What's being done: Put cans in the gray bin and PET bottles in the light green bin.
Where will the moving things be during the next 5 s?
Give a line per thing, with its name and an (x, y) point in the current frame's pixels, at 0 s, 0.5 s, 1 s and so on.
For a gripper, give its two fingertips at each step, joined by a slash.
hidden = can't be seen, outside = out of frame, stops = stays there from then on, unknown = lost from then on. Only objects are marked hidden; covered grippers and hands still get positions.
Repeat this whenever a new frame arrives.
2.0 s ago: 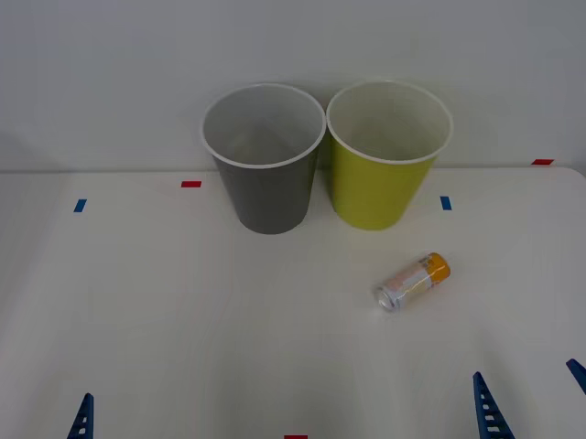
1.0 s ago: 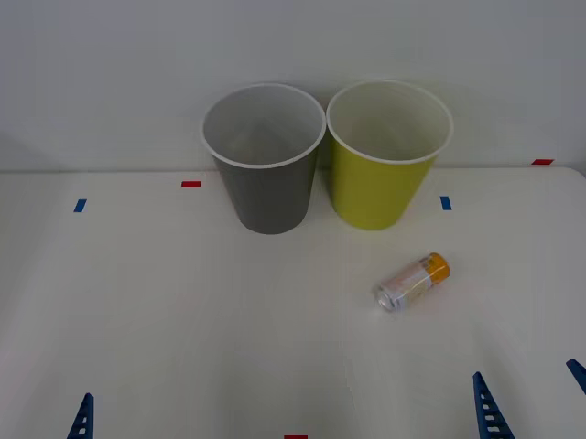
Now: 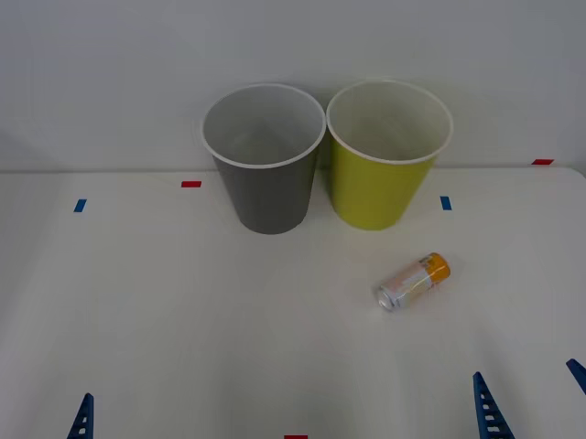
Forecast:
robot's right gripper: (483, 378)/(569, 365) (483, 378)/(569, 365) (483, 378)/(569, 365) (483, 378)/(569, 365) (478, 386)/(562, 375) (490, 340)/(572, 333) (486, 310)/(552, 317) (479, 288)/(529, 310) (473, 267)/(519, 302) (450, 258)/(487, 305) (434, 250)/(470, 294)

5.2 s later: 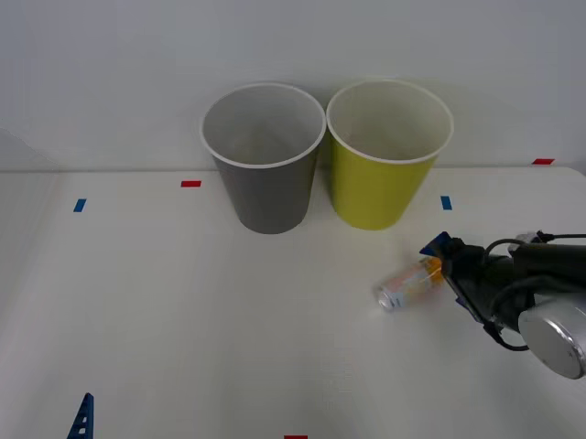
orange and pink drink can: (413, 283) (413, 283) (413, 283) (413, 283) (413, 283) (413, 283) (416, 285) (423, 287) (433, 283) (429, 273) (401, 253)
robot's right gripper: (422, 250)/(455, 295) (402, 248)/(432, 295) (406, 251)/(437, 297) (407, 252)/(438, 298) (406, 252)/(438, 298) (409, 261)/(429, 288) (420, 275)/(421, 275) (430, 276)/(430, 277) (433, 267)/(434, 267) (429, 259)/(430, 259) (390, 244)/(391, 244)

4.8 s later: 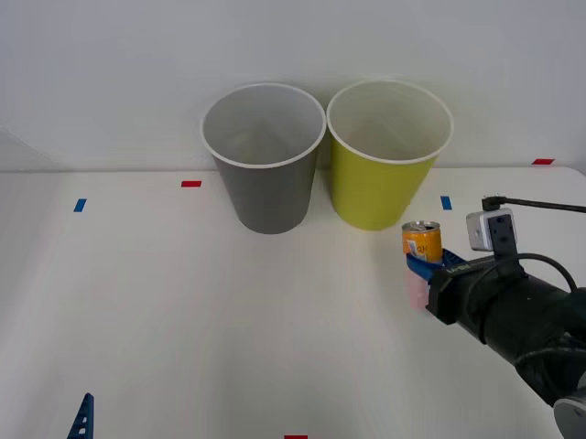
orange and pink drink can: (424, 266) (366, 234) (335, 174) (306, 113) (277, 52) (271, 48) (257, 54) (262, 165) (255, 175) hidden hidden
robot's right gripper: (416, 251)/(417, 251) (356, 219)/(357, 219) (321, 143)/(321, 143) (276, 75)/(277, 75) (271, 31)/(272, 31) (260, 31)/(261, 31) (247, 39)/(250, 38) (207, 41)/(261, 20) (203, 30)/(272, 2) (288, 68)/(361, 40) (368, 133)/(439, 109)

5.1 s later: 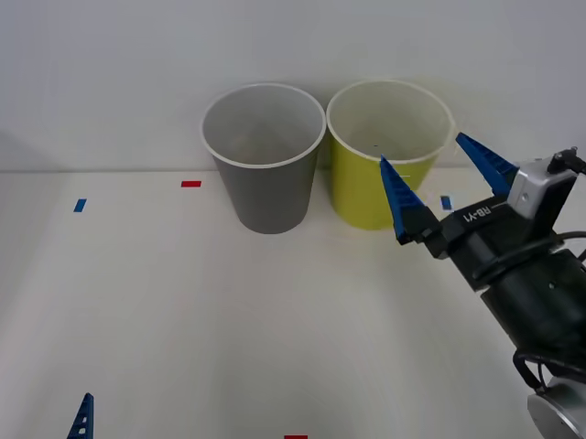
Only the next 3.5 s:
robot's right gripper: (384, 157)/(454, 133) (420, 225)/(489, 204) (431, 245)/(501, 226) (458, 302)/(534, 280) (484, 355)/(561, 340) (485, 367)/(564, 352) stops

